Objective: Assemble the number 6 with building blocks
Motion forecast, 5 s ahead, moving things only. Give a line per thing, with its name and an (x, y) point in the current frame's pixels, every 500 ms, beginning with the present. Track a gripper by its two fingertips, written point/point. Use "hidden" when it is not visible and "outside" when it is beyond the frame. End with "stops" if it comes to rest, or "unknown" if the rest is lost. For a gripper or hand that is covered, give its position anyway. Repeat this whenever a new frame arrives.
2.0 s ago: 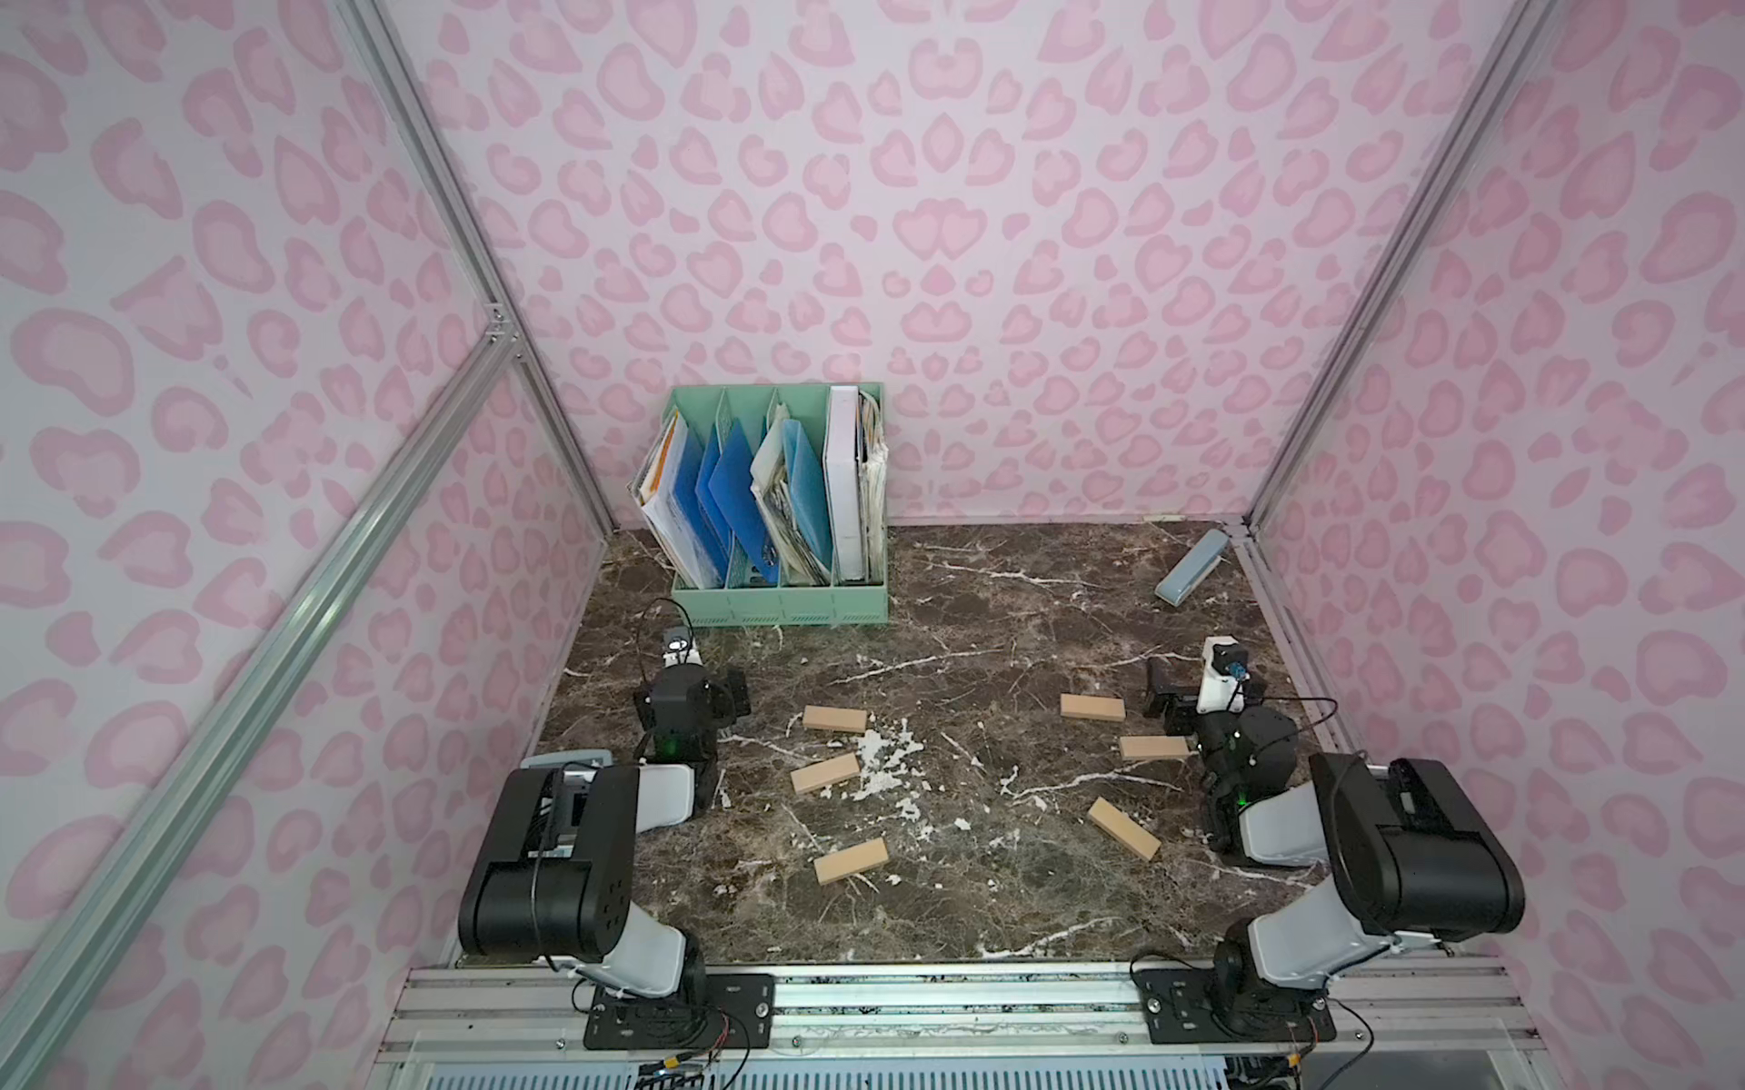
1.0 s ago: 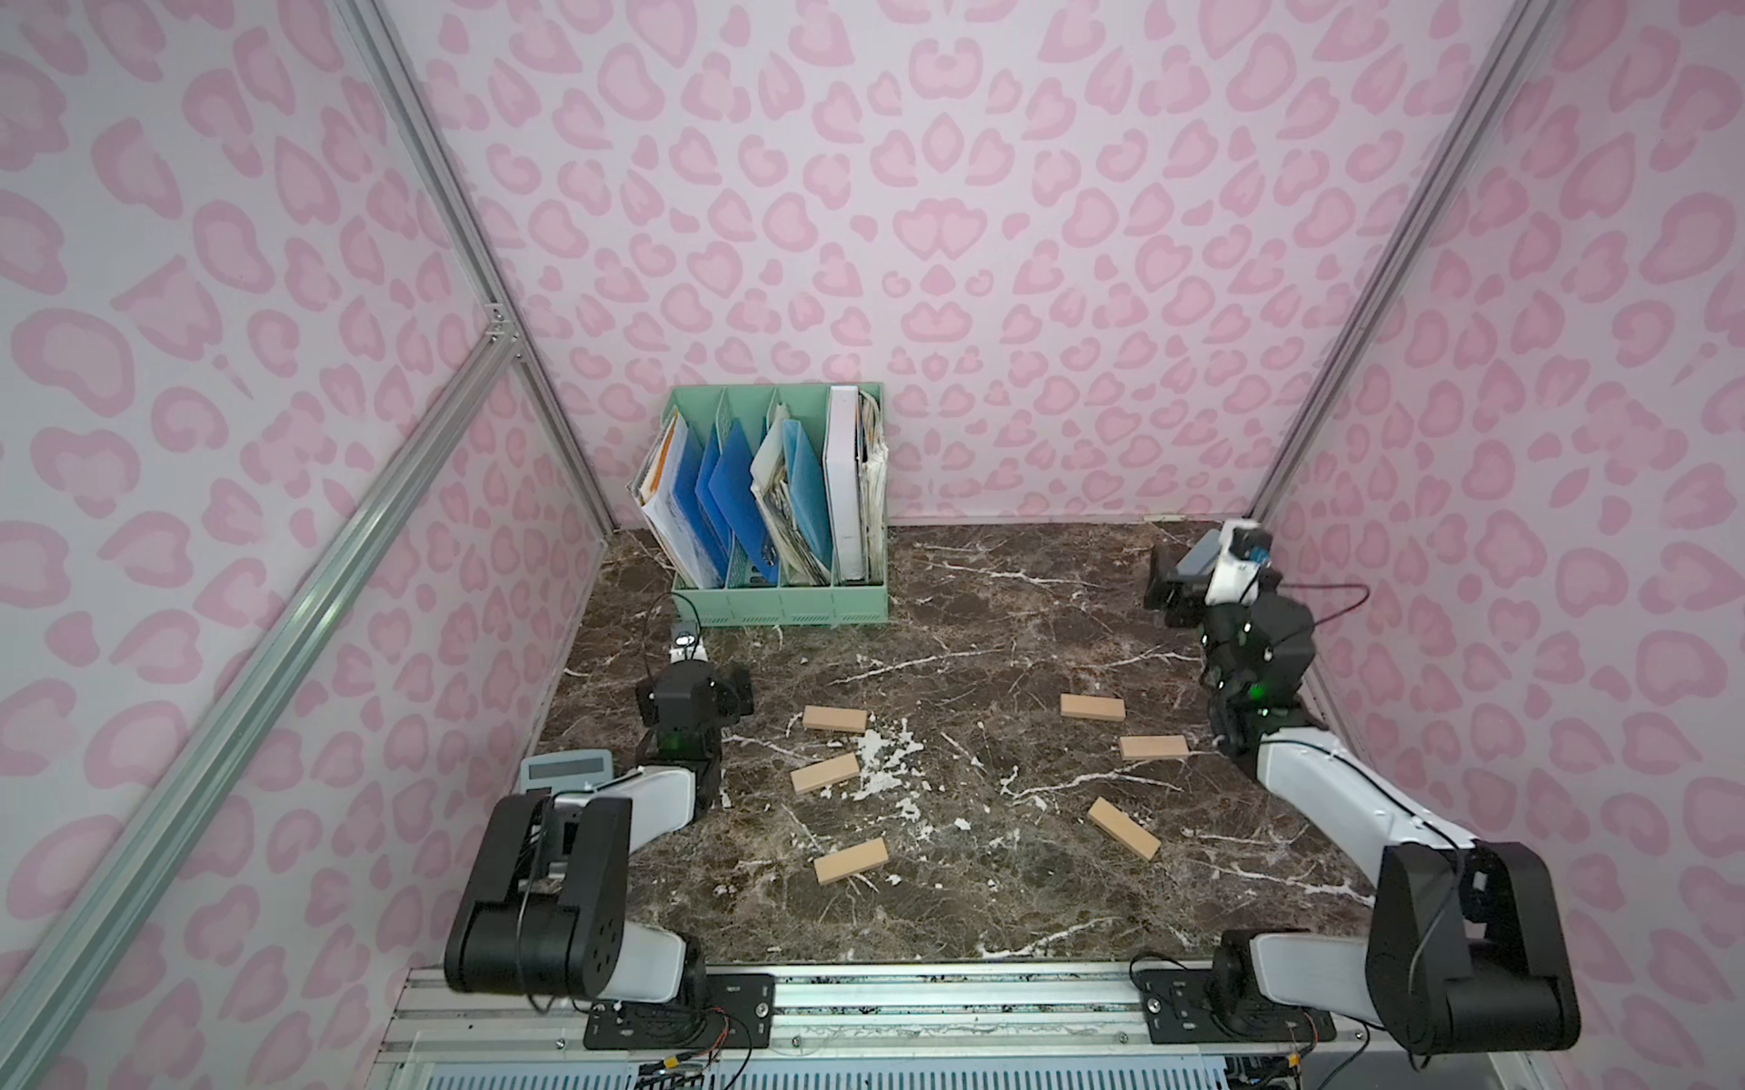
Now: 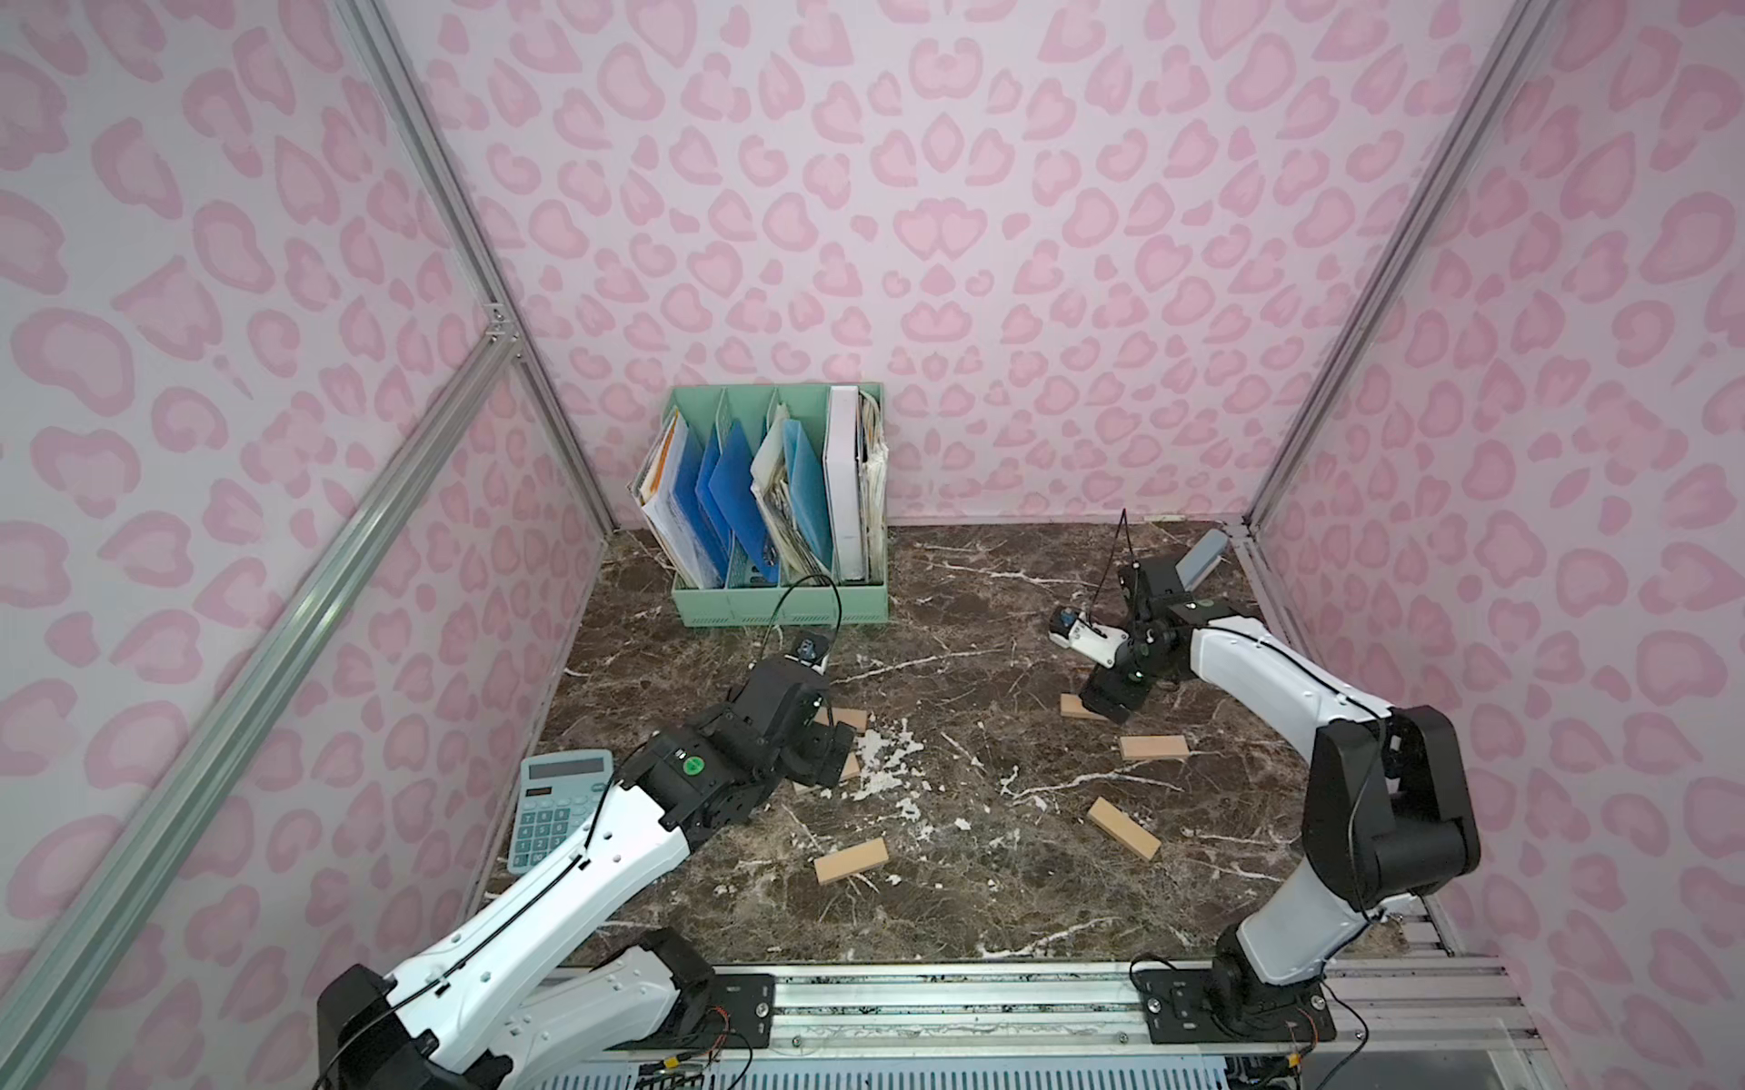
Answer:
wooden block: (1091, 706) (1091, 706) (1091, 706) (1091, 706) (1088, 705) (1072, 700) (999, 705) (978, 710) stops
robot's left gripper: (766, 704)/(838, 731) (758, 714)/(830, 744) (735, 719)/(810, 746) (729, 718)/(805, 745) (710, 721)/(787, 745) (703, 716)/(781, 737) (688, 715)/(769, 731) (690, 712)/(771, 729) (690, 714)/(771, 731) (723, 691)/(797, 719) (829, 688)/(861, 733)
robot's right gripper: (1088, 704)/(1115, 656) (1075, 717)/(1088, 668) (1068, 720)/(1075, 676) (1082, 734)/(1090, 690) (1078, 720)/(1083, 690) (1057, 713)/(1059, 698) (981, 714)/(980, 697) (963, 725)/(961, 708) (964, 720)/(962, 689) (963, 657)/(977, 592) (997, 619)/(1044, 565)

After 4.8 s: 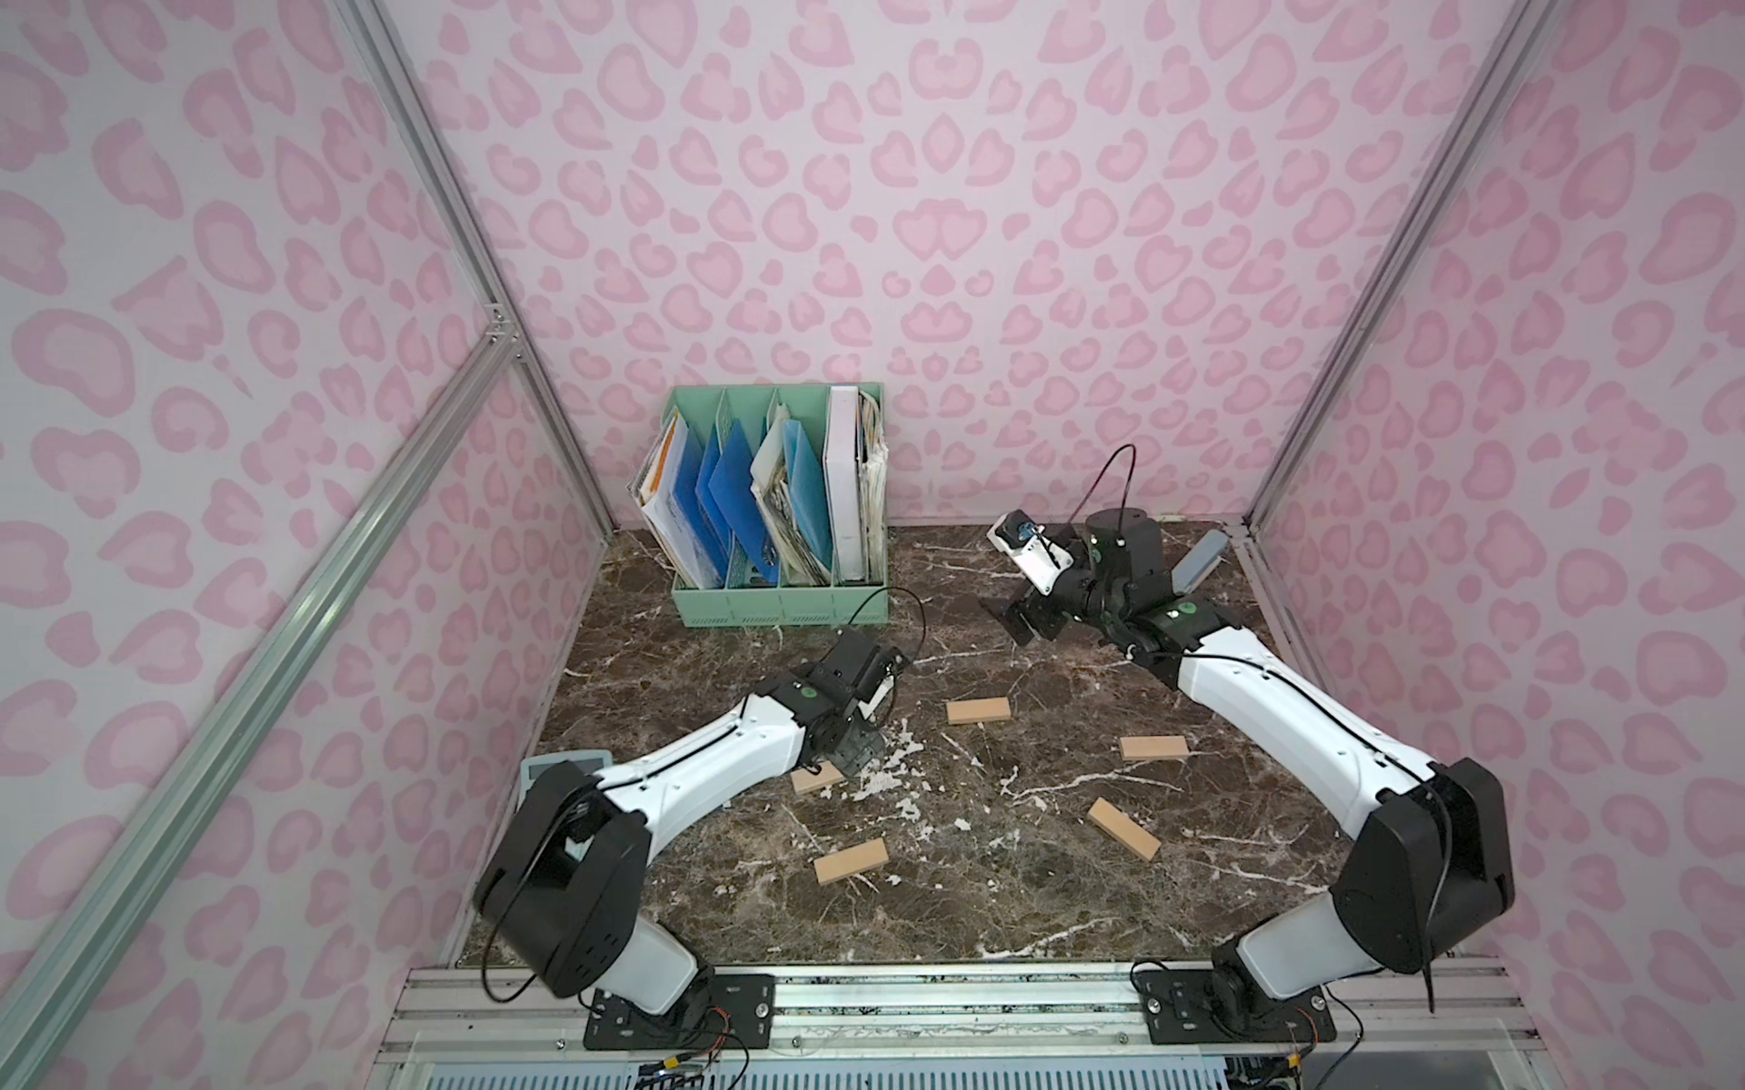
wooden block: hidden hidden hidden hidden hidden (832, 722) (839, 642) (870, 683) (905, 726) (925, 733) (932, 733)
robot's left gripper: (817, 694)/(858, 741) (849, 683)/(865, 712) (832, 726)/(846, 760) (838, 700)/(852, 733) (834, 700)/(847, 729) (840, 718)/(846, 731) (837, 619)/(850, 629) (874, 691)/(893, 693) (903, 720)/(922, 719) (918, 730)/(936, 728) (929, 730)/(947, 728)
robot's right gripper: (981, 601)/(1025, 546) (1030, 632)/(1083, 581) (1034, 633)/(1087, 583) (1034, 635)/(1087, 585) (1033, 635)/(1084, 584) (1033, 626)/(1085, 576) (1040, 610)/(1095, 563) (1061, 627)/(1121, 584) (1067, 638)/(1128, 594) stops

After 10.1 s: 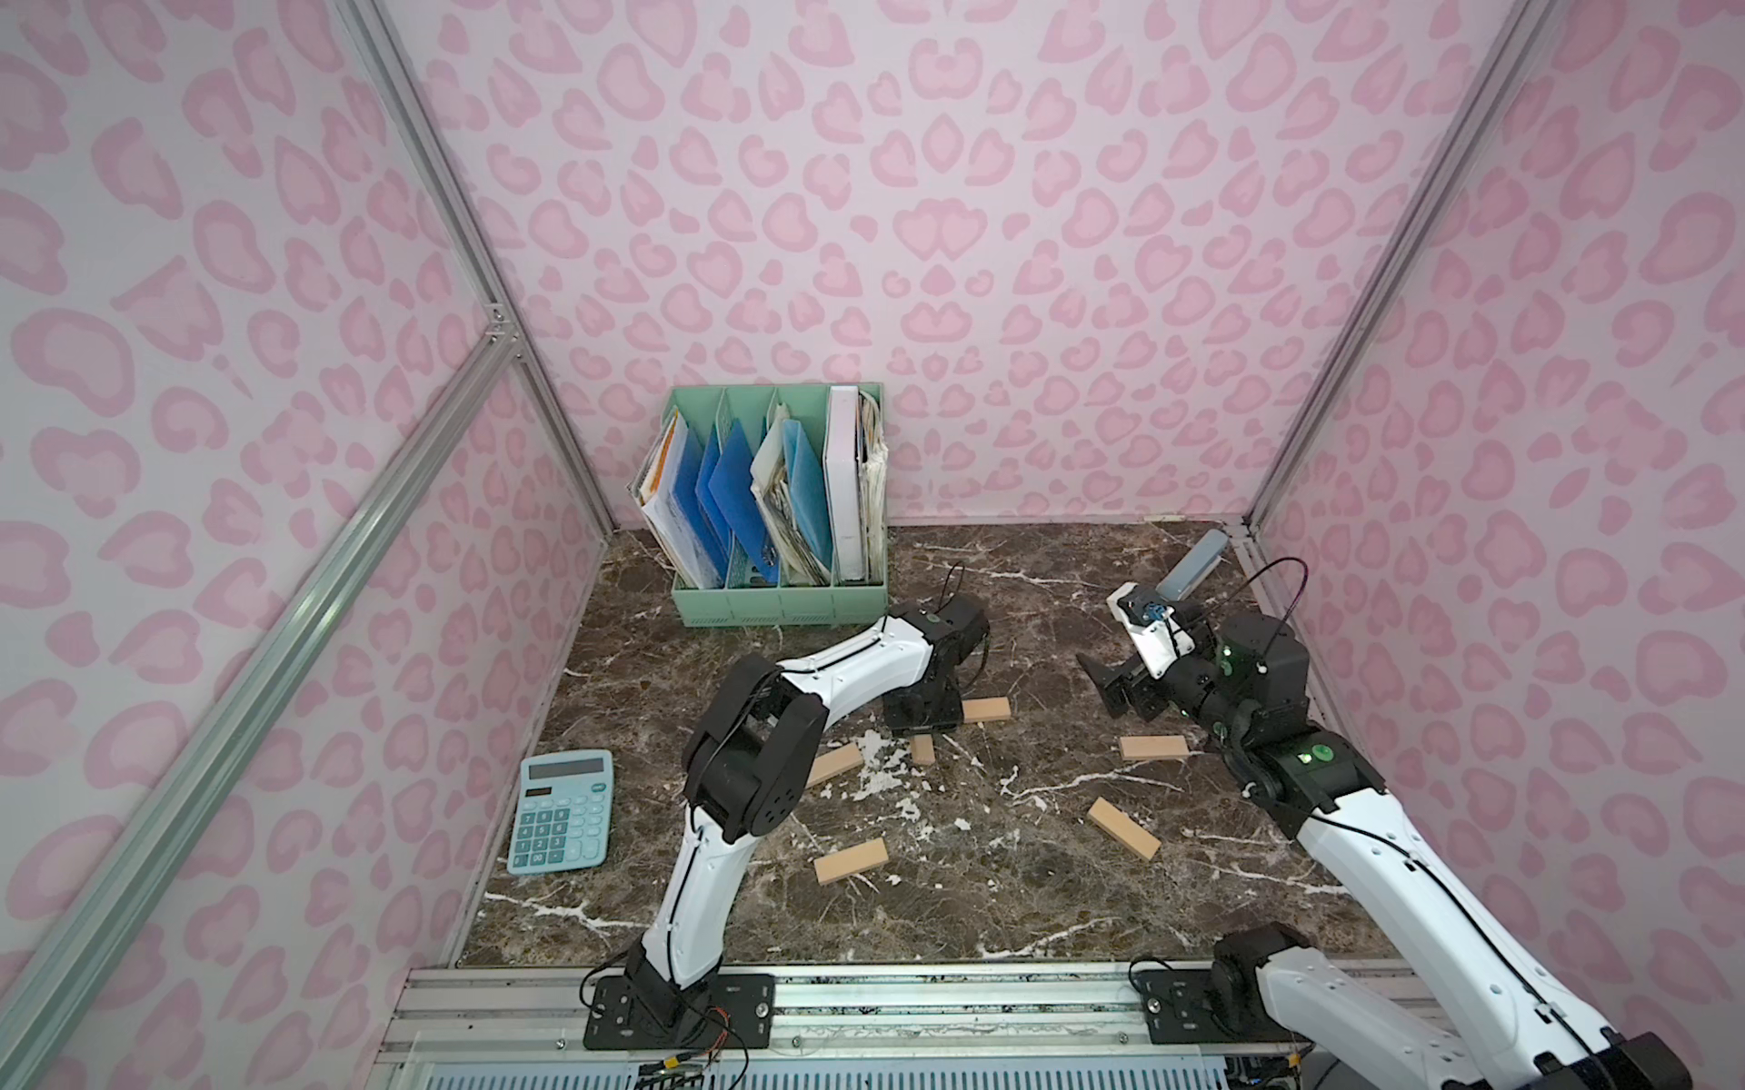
robot's left gripper: (908, 734)/(935, 731) (910, 736)/(934, 733) (915, 737)/(935, 735) (924, 737)/(945, 735) (930, 734)/(951, 732) (933, 737)/(956, 734) (915, 729)/(963, 725) (852, 700)/(905, 696) (822, 727)/(877, 726) stops
robot's right gripper: (1081, 655)/(1140, 606) (1080, 656)/(1140, 607) (1081, 656)/(1140, 606) (1082, 655)/(1142, 605) (1084, 654)/(1144, 604) (1085, 654)/(1146, 604) (1087, 655)/(1149, 606) (1082, 712)/(1132, 661) (1093, 799)/(1119, 744) (1109, 845)/(1124, 805) (1121, 841)/(1138, 803)

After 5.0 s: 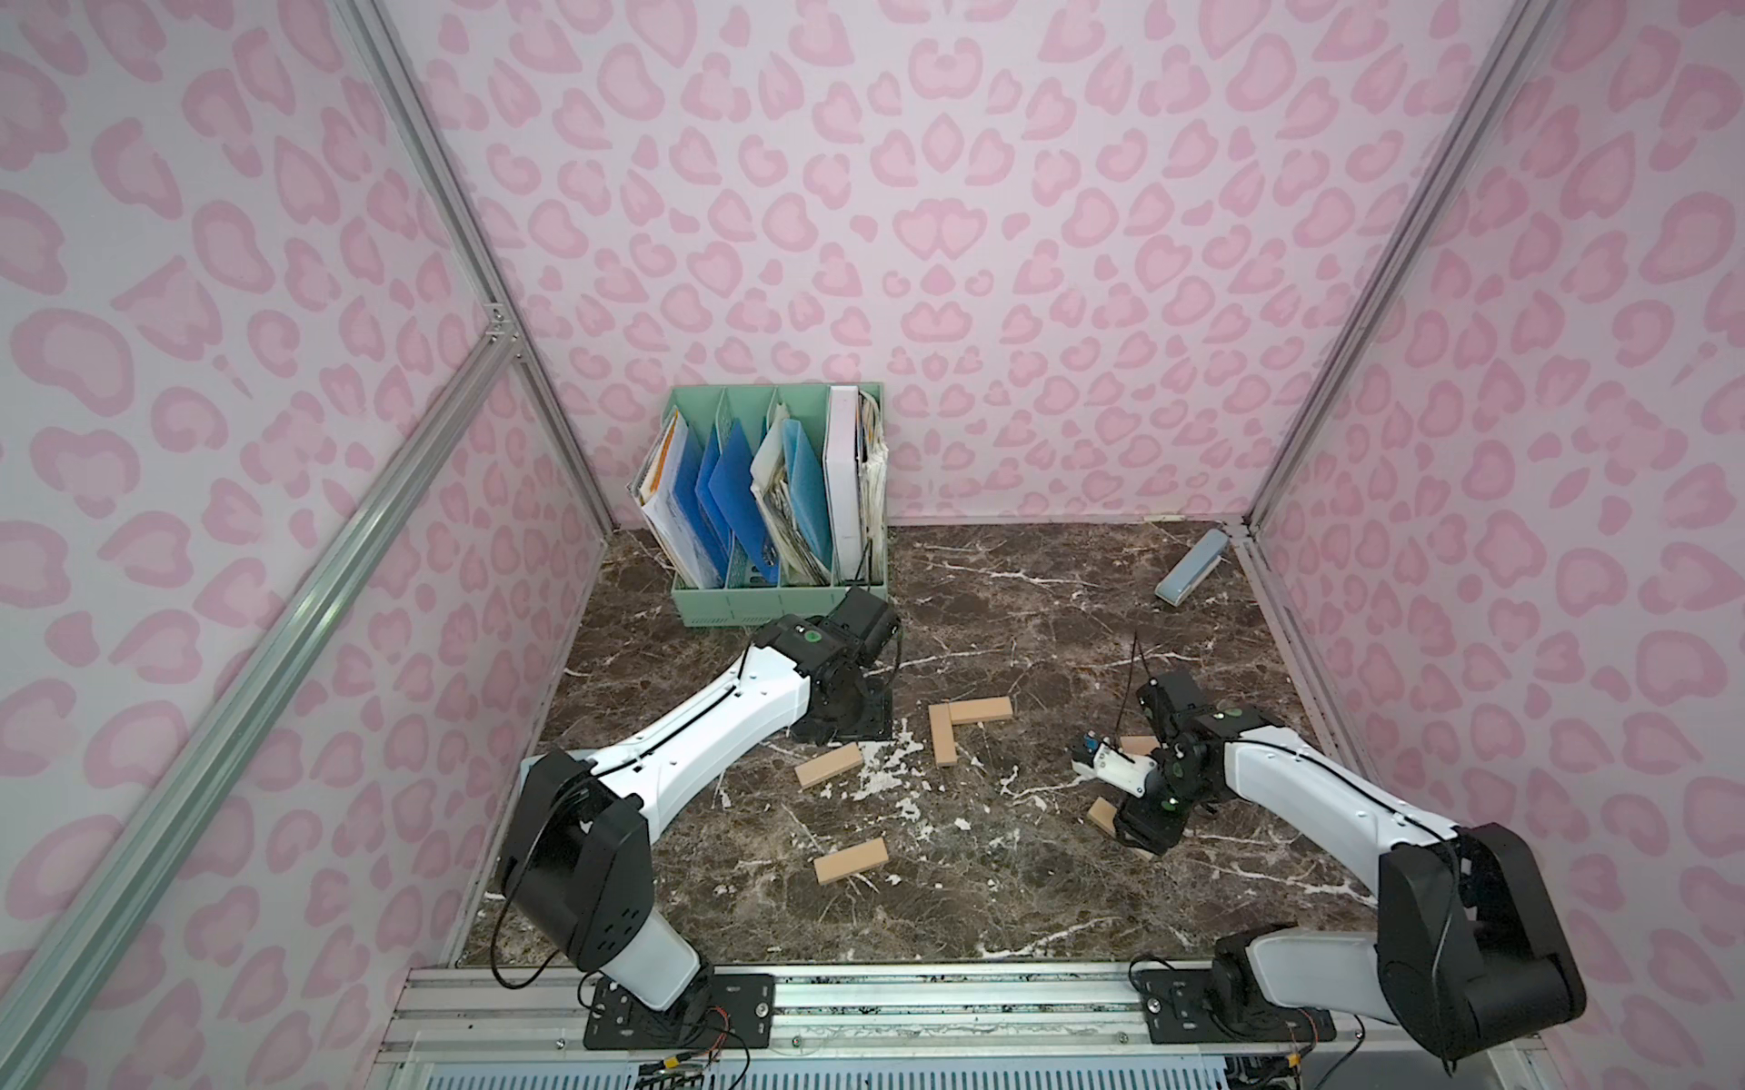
wooden block: (1123, 828) (1107, 819) (1062, 810) (1040, 803) (1030, 797) (1026, 796) (1022, 792) (1004, 774) (985, 755) stops
robot's left gripper: (826, 729)/(879, 728) (825, 728)/(878, 726) (824, 726)/(876, 724) (820, 727)/(873, 724) (806, 738)/(859, 736) (800, 744)/(854, 741) (793, 747)/(848, 743) stops
robot's right gripper: (1121, 841)/(1138, 803) (1112, 823)/(1119, 807) (1053, 823)/(1058, 808) (1037, 809)/(1038, 792) (1031, 810)/(1030, 793) (1029, 812)/(1026, 792) (1027, 814)/(1025, 793) (1002, 789)/(1000, 769) (986, 773)/(984, 753) stops

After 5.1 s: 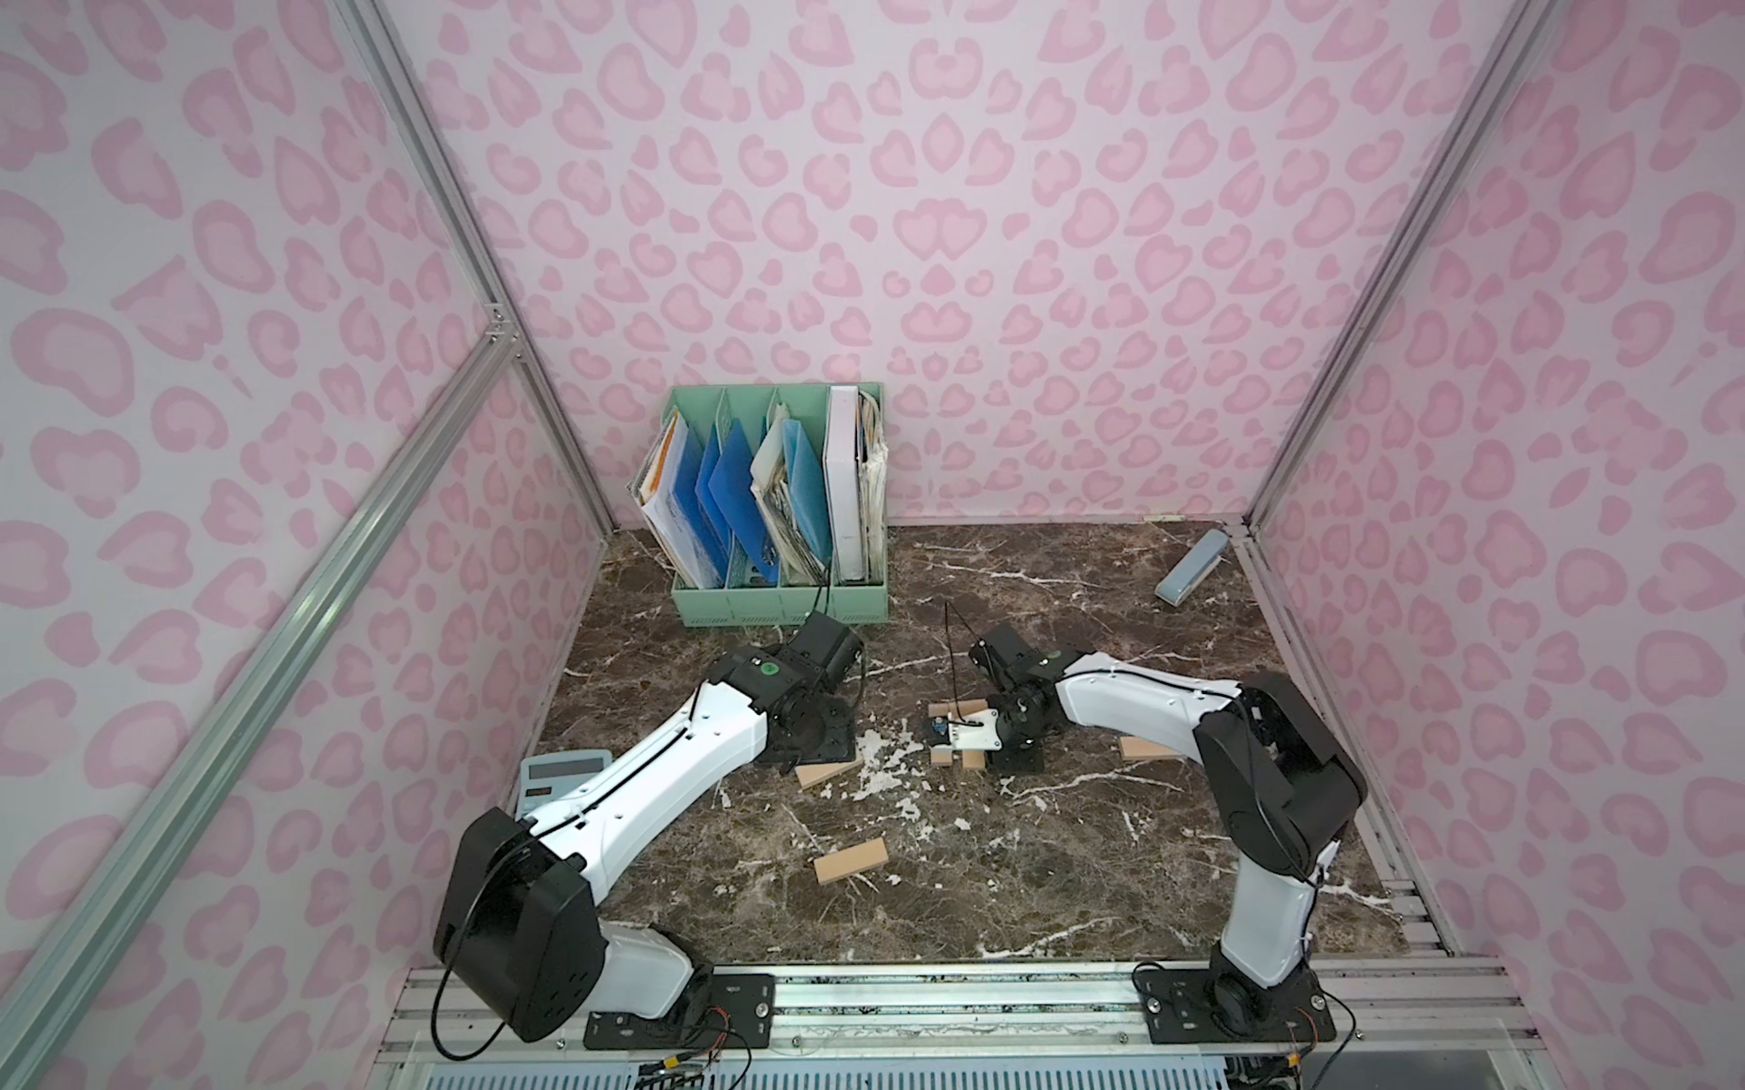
robot's right gripper: (993, 771)/(991, 750) (993, 774)/(990, 753) (991, 779)/(988, 758) (988, 785)/(985, 764) (986, 787)/(983, 763) (987, 807)/(978, 742) (977, 692)/(993, 621) (1115, 603)/(1175, 614) (1158, 727)/(1197, 767) (1139, 709)/(1167, 750) (1137, 717)/(1165, 756)

